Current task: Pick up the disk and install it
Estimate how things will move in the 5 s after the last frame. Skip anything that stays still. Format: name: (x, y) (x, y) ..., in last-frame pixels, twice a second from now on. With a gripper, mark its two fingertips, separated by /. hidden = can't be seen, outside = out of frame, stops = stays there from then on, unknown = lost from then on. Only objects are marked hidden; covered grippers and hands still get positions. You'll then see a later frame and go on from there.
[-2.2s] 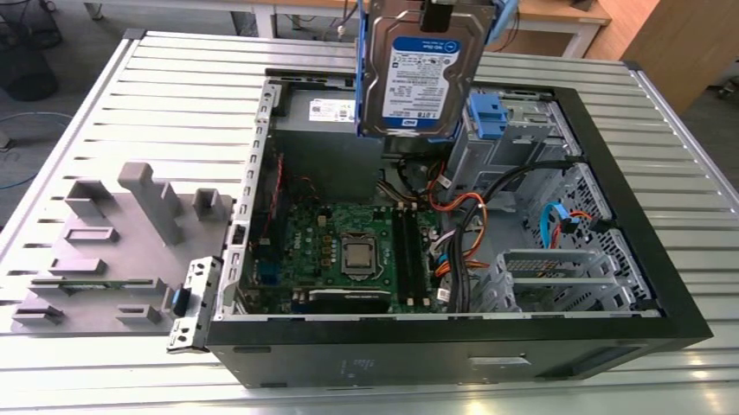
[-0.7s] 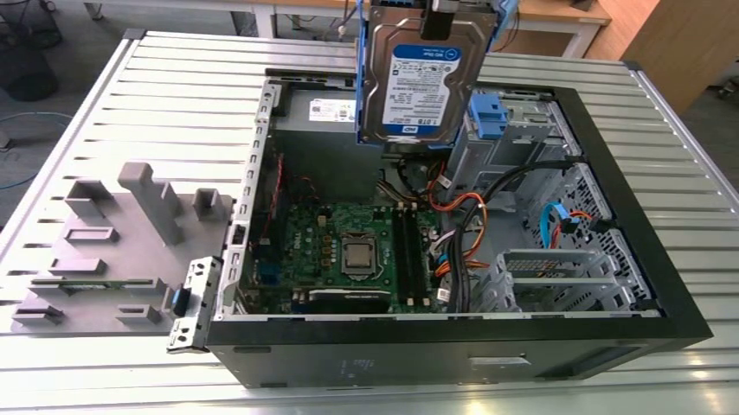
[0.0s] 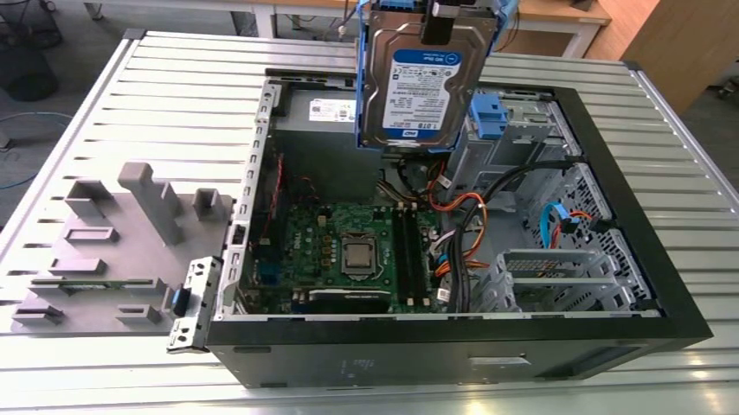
hard disk in blue caddy: (424, 76) (425, 80) (425, 82) (425, 86) (426, 91) (426, 96) (427, 101) (427, 107) (427, 112) (429, 116) (429, 121)
gripper: (424, 28)/(428, 44) (424, 32)/(428, 48) (424, 35)/(428, 51) (424, 39)/(429, 56) (425, 44)/(429, 61) (426, 48)/(430, 65) (426, 53)/(430, 70) (427, 58)/(431, 76) (427, 64)/(432, 82) (428, 69)/(432, 88) (429, 75)/(434, 94)

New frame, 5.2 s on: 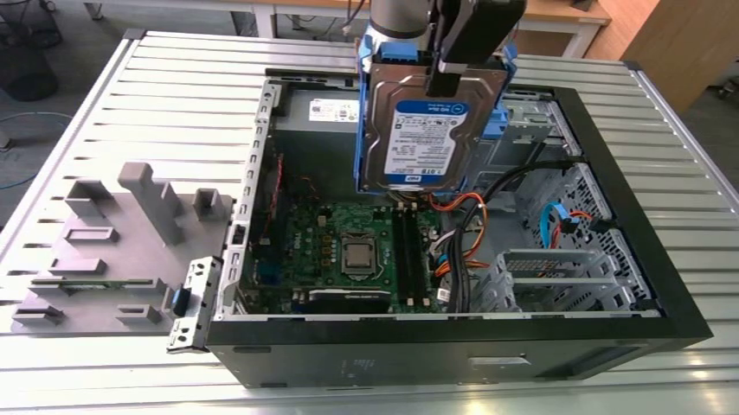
hard disk in blue caddy: (430, 123) (430, 131) (431, 138) (432, 145) (433, 152) (434, 159) (436, 166) (437, 172) (439, 180) (441, 187) (442, 194)
gripper: (430, 77)/(434, 96) (431, 84)/(436, 104) (433, 90)/(437, 111) (434, 96)/(439, 118) (435, 102)/(440, 124) (437, 109)/(442, 132) (438, 116)/(444, 140) (440, 124)/(445, 148) (442, 132)/(447, 157) (443, 140)/(449, 166) (445, 146)/(451, 173)

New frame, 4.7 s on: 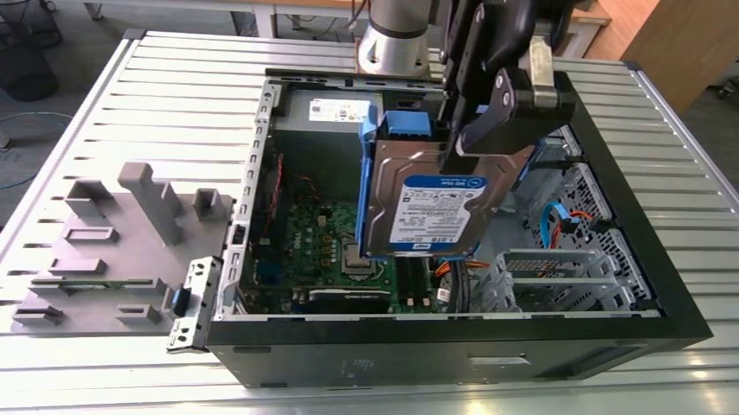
hard disk in blue caddy: (441, 190) (444, 194) (448, 196) (459, 196) (472, 197) (491, 197) (507, 198) (521, 199) (537, 200) (553, 200) (570, 200)
gripper: (444, 143)/(450, 169) (445, 148)/(451, 175) (449, 149)/(455, 176) (462, 149)/(469, 176) (478, 149)/(486, 176) (496, 149)/(505, 176) (514, 149)/(524, 176) (528, 150)/(539, 176) (546, 150)/(558, 177) (565, 151)/(578, 177) (584, 152)/(597, 178)

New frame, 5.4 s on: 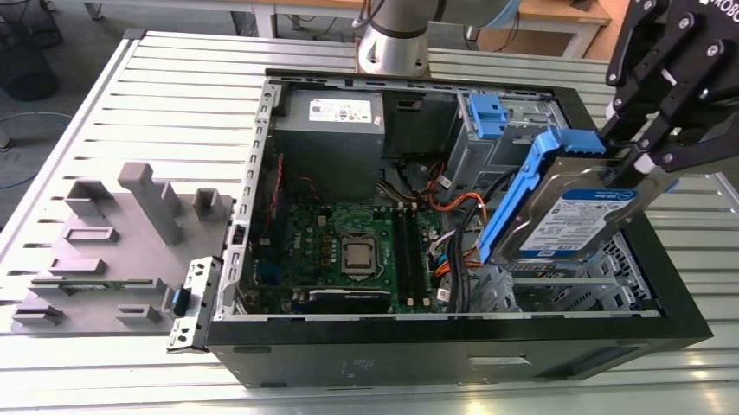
hard disk in blue caddy: (583, 201) (597, 202) (610, 203) (616, 204) (617, 206) (617, 208) (615, 210) (614, 212) (613, 213) (610, 217) (607, 220)
gripper: (599, 153)/(613, 178) (617, 153)/(632, 179) (631, 155)/(647, 180) (640, 157)/(656, 183) (638, 160)/(655, 186) (639, 163)/(655, 189) (637, 166)/(652, 191) (636, 167)/(651, 192) (635, 168)/(650, 194) (632, 172)/(646, 197) (628, 176)/(642, 201)

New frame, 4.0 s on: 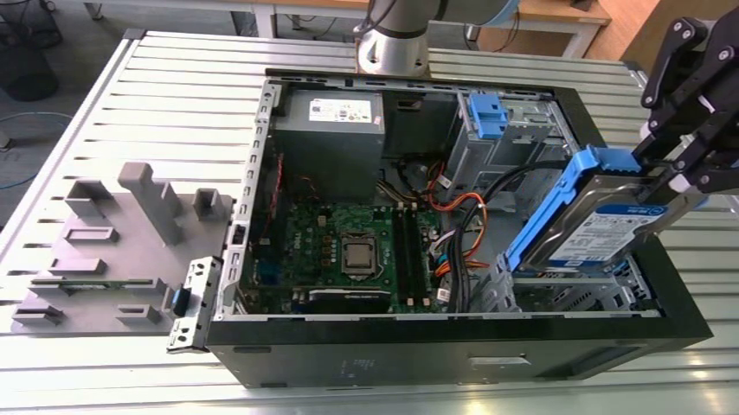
hard disk in blue caddy: (613, 213) (610, 217) (607, 220) (604, 223) (600, 227) (596, 232) (592, 237) (587, 243) (582, 248) (579, 253) (576, 256)
gripper: (635, 168)/(650, 194) (632, 172)/(646, 197) (628, 176)/(642, 201) (624, 180)/(638, 205) (620, 185)/(634, 210) (615, 190)/(628, 215) (610, 196)/(623, 221) (605, 203)/(617, 227) (600, 209)/(611, 234) (595, 215)/(606, 239) (592, 219)/(602, 243)

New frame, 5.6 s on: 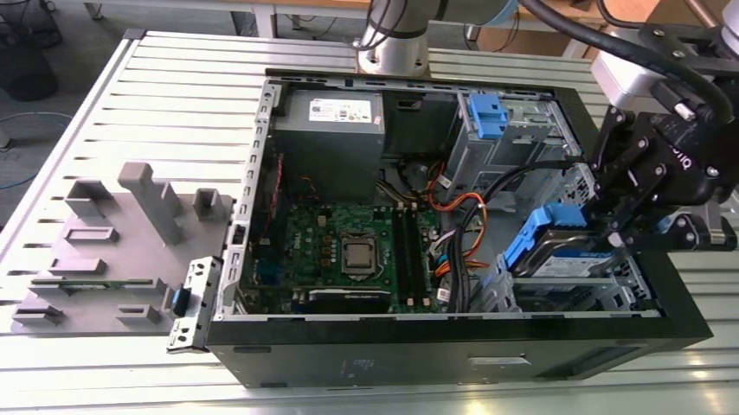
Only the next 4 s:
hard disk in blue caddy: (575, 257) (571, 262) (568, 266) (568, 266) (564, 271) (552, 284) (547, 289) stops
gripper: (590, 221)/(600, 245) (585, 227)/(595, 251) (581, 232)/(591, 255) stops

